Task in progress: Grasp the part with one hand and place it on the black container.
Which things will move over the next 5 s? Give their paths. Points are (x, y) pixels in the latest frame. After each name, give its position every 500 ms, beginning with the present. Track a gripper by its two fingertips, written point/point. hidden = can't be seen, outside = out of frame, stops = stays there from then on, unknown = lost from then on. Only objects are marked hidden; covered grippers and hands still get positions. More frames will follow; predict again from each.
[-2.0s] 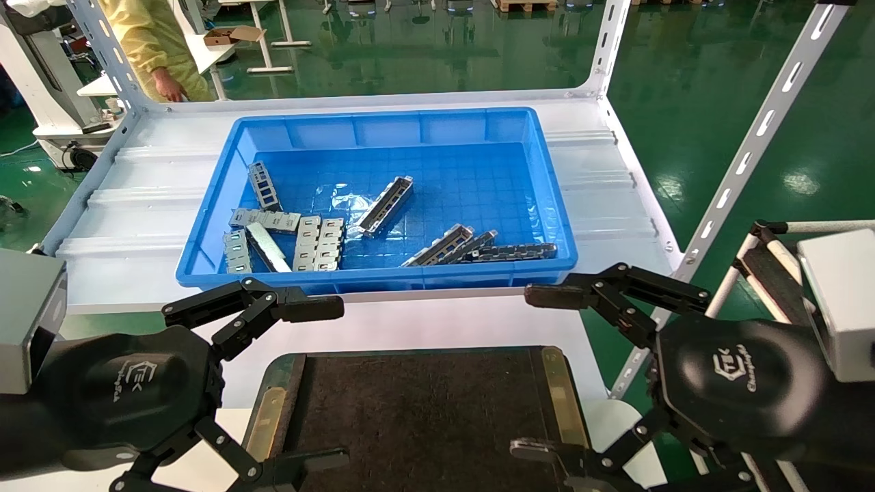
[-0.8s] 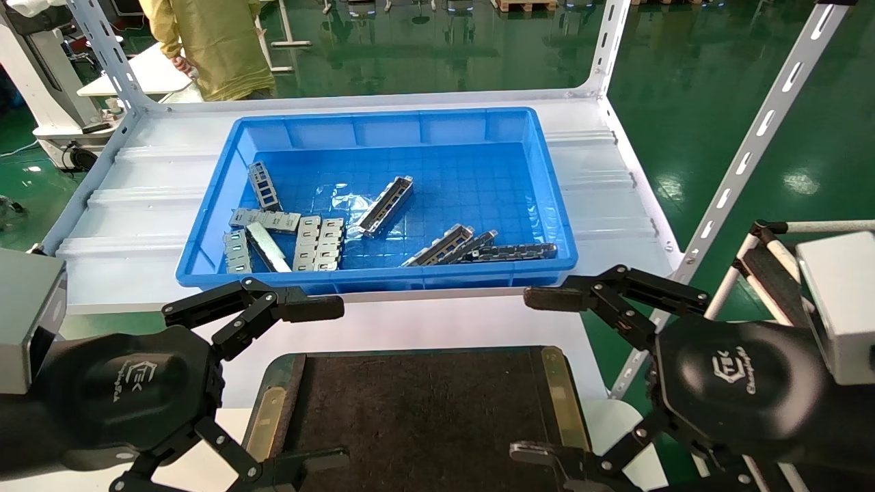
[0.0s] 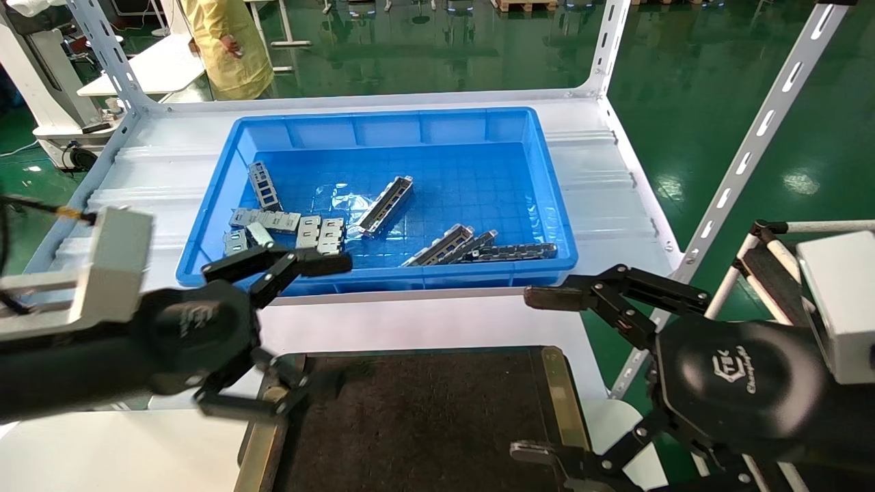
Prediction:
slotted metal bracket: (386, 205) (386, 205) (386, 205) (386, 205) (386, 205) (386, 205) (388, 200) (417, 247) (457, 320) (498, 394) (497, 411)
robot's left gripper: (365, 350)/(348, 266) (398, 241)/(366, 192) (398, 205)/(362, 171) (392, 215)/(357, 184) (389, 215)/(355, 188) (386, 215)/(361, 197) (380, 209)/(368, 201) (402, 181)/(393, 174) (427, 209)/(420, 199) (467, 349)/(462, 334) (477, 443)/(468, 432)
robot's right gripper: (569, 438)/(570, 318) (569, 438)/(570, 318) (569, 438)/(570, 318) (569, 438)/(570, 318) (565, 432)/(566, 321) (553, 410)/(555, 336) (546, 383)/(547, 357) (545, 373)/(545, 366) stops

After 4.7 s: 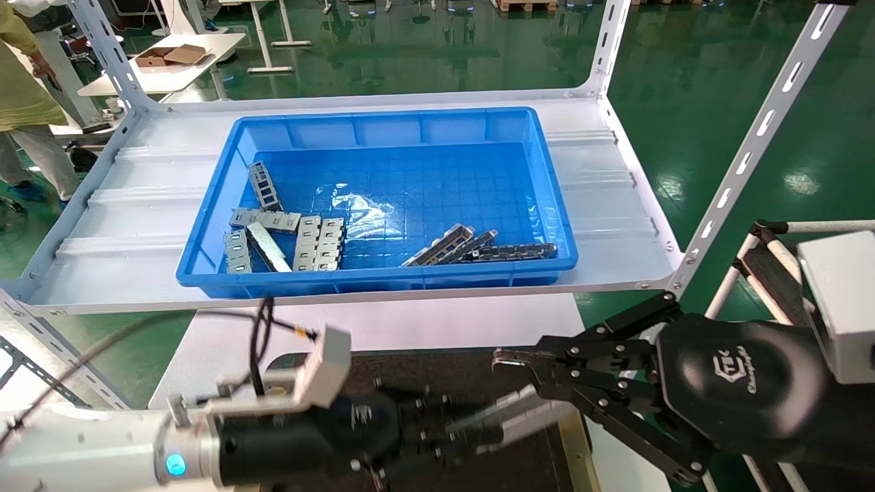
slotted metal bracket: (511, 418) (489, 407) (467, 397) (451, 394) (446, 398) (446, 402) (449, 405) stops
robot's left gripper: (478, 402)/(472, 387) (468, 436)/(459, 427) (455, 412)/(445, 410) (453, 403)/(443, 404) (445, 405)/(435, 407) (447, 409)/(436, 412) (450, 410)/(435, 414) (466, 391)/(438, 398) (471, 390)/(432, 388) (466, 420)/(427, 401) (454, 459)/(421, 412)
robot's right gripper: (545, 372)/(545, 367) (545, 372)/(545, 367) (545, 372)/(545, 367) (545, 372)/(545, 367) (545, 372)/(545, 367) (545, 373)/(545, 366) (545, 381)/(546, 359) (551, 406)/(553, 338) (563, 430)/(565, 323) (569, 438)/(570, 318) (569, 438)/(570, 318)

